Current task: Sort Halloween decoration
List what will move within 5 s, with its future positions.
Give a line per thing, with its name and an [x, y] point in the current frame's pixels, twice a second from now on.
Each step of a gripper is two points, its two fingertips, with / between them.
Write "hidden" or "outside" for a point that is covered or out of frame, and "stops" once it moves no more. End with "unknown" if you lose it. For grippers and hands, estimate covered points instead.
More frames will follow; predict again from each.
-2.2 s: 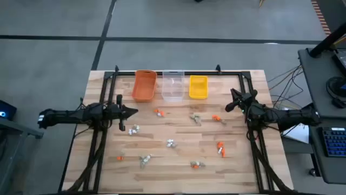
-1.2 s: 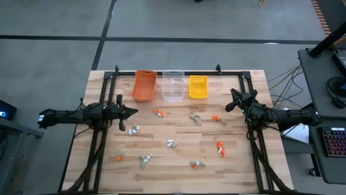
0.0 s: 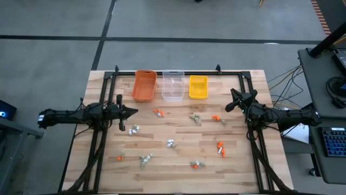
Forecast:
robot's left gripper: [138, 110]/[138, 110] [133, 108]/[133, 108] [145, 109]/[145, 109] [161, 115]/[161, 115] [167, 117]/[167, 117] [174, 119]/[174, 119] [185, 135]/[185, 135] [187, 133]/[187, 133] [185, 137]/[185, 137] [184, 139]/[184, 139] [174, 138]/[174, 138]
robot's right gripper: [230, 91]/[230, 90] [222, 96]/[223, 96] [219, 95]/[219, 95] [218, 101]/[219, 101] [221, 103]/[221, 103] [220, 105]/[221, 104] [215, 107]/[216, 106] [212, 106]/[213, 106] [208, 105]/[209, 104] [205, 103]/[206, 103] [202, 101]/[203, 100]

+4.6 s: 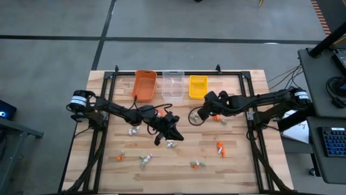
robot's left gripper: [184, 138]/[184, 138] [171, 135]/[171, 135] [163, 123]/[163, 123] [168, 122]/[168, 122] [165, 118]/[165, 118] [164, 119]/[164, 119] [164, 120]/[164, 120] [164, 120]/[164, 120] [164, 120]/[164, 120] [160, 120]/[160, 120] [161, 120]/[161, 120]
robot's right gripper: [205, 103]/[205, 102] [202, 100]/[202, 100] [203, 115]/[204, 114] [205, 118]/[206, 118] [204, 110]/[205, 109] [197, 115]/[197, 114] [193, 114]/[193, 114] [193, 114]/[193, 113] [192, 114]/[193, 113] [187, 110]/[187, 109] [211, 135]/[212, 134]

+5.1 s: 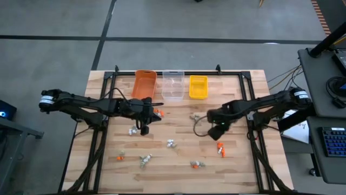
robot's right gripper: [222, 134]/[222, 133] [225, 140]/[226, 139] [219, 144]/[220, 139] [219, 145]/[220, 141] [219, 146]/[220, 142] [219, 146]/[220, 142] [219, 144]/[220, 143] [215, 143]/[216, 143] [210, 138]/[210, 138] [213, 140]/[213, 140] [214, 140]/[215, 139]

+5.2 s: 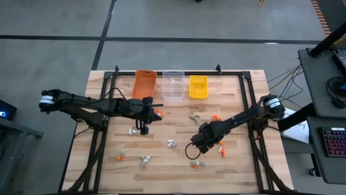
robot's right gripper: [211, 142]/[215, 139] [210, 143]/[215, 140] [210, 143]/[213, 141] [211, 142]/[211, 142] [198, 131]/[199, 131] [187, 109]/[188, 108] [186, 88]/[187, 88] [195, 82]/[195, 82] [196, 85]/[197, 85] stops

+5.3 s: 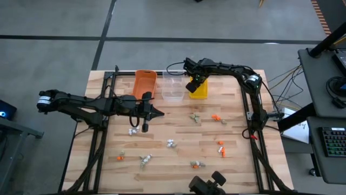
robot's left gripper: [164, 114]/[164, 114] [164, 114]/[164, 114] [164, 115]/[164, 115] [163, 117]/[163, 117] [146, 125]/[146, 125] [134, 126]/[134, 127] [132, 125]/[135, 128] [133, 124]/[136, 128] [132, 123]/[135, 127] [134, 123]/[136, 127] [131, 124]/[134, 127]
robot's right gripper: [197, 85]/[198, 83] [197, 82]/[199, 80] [192, 87]/[194, 84] [191, 110]/[192, 106] [189, 123]/[190, 119] stops

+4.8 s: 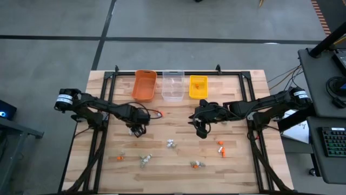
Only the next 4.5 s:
robot's left gripper: [132, 124]/[135, 127] [132, 125]/[133, 127] [134, 125]/[134, 125] [149, 117]/[149, 117] [168, 94]/[168, 94] [172, 84]/[173, 84] [173, 83]/[174, 83] [170, 89]/[170, 90] stops
robot's right gripper: [188, 123]/[189, 118] [188, 123]/[189, 118] [188, 123]/[189, 118] [189, 123]/[190, 119] [194, 125]/[194, 121] stops

